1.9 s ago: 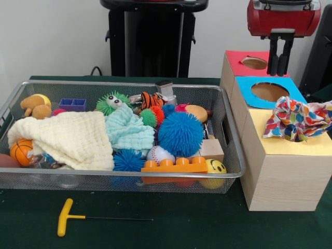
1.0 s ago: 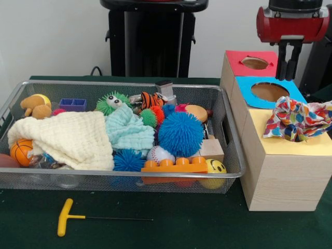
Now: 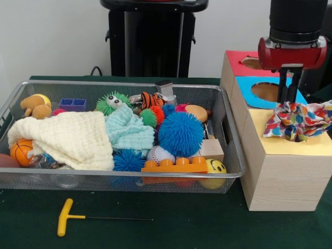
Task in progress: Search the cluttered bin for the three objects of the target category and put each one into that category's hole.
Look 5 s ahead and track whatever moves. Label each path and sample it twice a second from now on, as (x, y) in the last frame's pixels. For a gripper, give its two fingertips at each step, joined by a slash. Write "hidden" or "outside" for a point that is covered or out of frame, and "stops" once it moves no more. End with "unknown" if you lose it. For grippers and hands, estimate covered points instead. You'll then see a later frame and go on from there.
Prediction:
crumpled polka-dot paper: (300, 121) (300, 122) (300, 126) (301, 127) (302, 128) (302, 130) (300, 130) (295, 128) stops
gripper: (285, 101)/(285, 101) (294, 105)/(294, 105) (298, 118)/(298, 118) (298, 124)/(298, 124) (296, 130)/(296, 130) (290, 145)/(290, 145) (288, 144)/(288, 144) (294, 102)/(294, 102) (292, 81)/(292, 81) (293, 78)/(293, 78) (277, 81)/(277, 81)

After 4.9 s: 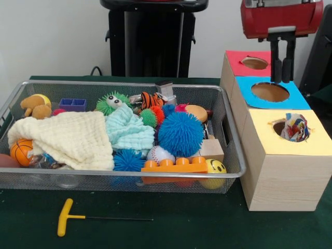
gripper: (283, 80)/(283, 80) (256, 82)/(256, 82) (205, 77)/(205, 77) (142, 63)/(114, 64) (120, 71)/(92, 72) (140, 101)/(115, 102) (118, 115)/(92, 118) (68, 125)/(38, 128) (50, 139)/(23, 143) (48, 151)/(24, 155) (55, 141)/(32, 145)

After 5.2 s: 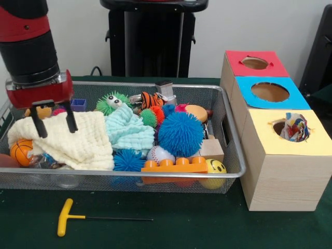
cream cloth: (71, 139) (71, 139) (72, 139) (73, 139) (74, 139) (80, 134) (108, 138) (122, 140) (119, 140) stops
large blue spiky ball: (181, 134) (181, 134) (181, 134) (181, 134) (181, 134) (181, 134) (195, 136) (204, 137) stops
gripper: (72, 134)/(50, 139) (97, 141)/(77, 146) (127, 147)/(107, 154) (143, 150)/(125, 156) (136, 141)/(117, 146) (156, 125)/(138, 130) (205, 123)/(189, 128) (174, 114)/(154, 117) (136, 107)/(116, 109) (123, 106)/(102, 107) (103, 110)/(82, 112)

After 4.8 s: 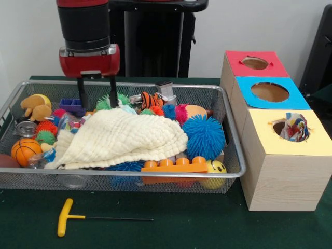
gripper: (109, 109)/(88, 110) (92, 113)/(71, 115) (97, 116)/(77, 118) (119, 122)/(100, 125) (113, 121)/(93, 124) (105, 120)/(85, 122) (95, 119)/(76, 121) (67, 114)/(48, 116) (73, 114)/(54, 116) (82, 116)/(63, 118) (102, 123)/(84, 126)

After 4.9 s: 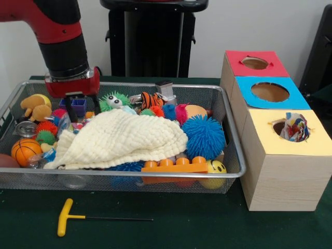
gripper: (96, 121)/(78, 124) (109, 126)/(92, 130) (107, 126)/(89, 129) (104, 115)/(84, 119) (122, 118)/(101, 123) (142, 131)/(122, 137) (117, 128)/(96, 133) (99, 124)/(78, 128) (93, 124)/(72, 128) (73, 120)/(51, 123) (63, 120)/(42, 122)

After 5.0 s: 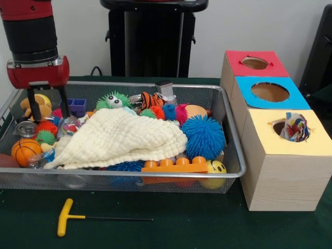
crumpled polka-dot paper with a tail: (80, 127) (82, 127) (88, 127) (92, 126) (103, 125) hidden hidden (125, 117) (123, 89) (130, 65) (177, 47)
cream cloth: (119, 140) (119, 140) (119, 140) (119, 140) (120, 142) (121, 144) (122, 146) (122, 149) (122, 171) stops
mint cloth: (132, 130) (132, 130) (132, 130) (132, 130) (131, 130) (126, 130) (126, 131) (126, 126) (128, 129) stops
gripper: (63, 120)/(42, 122) (64, 124)/(44, 126) (74, 126)/(54, 129) (89, 122)/(70, 125) (108, 122)/(89, 125) (133, 127)/(120, 131) (136, 132)/(136, 132) (133, 117)/(132, 117) (135, 87)/(135, 87) (143, 63)/(143, 63) (185, 38)/(185, 38)

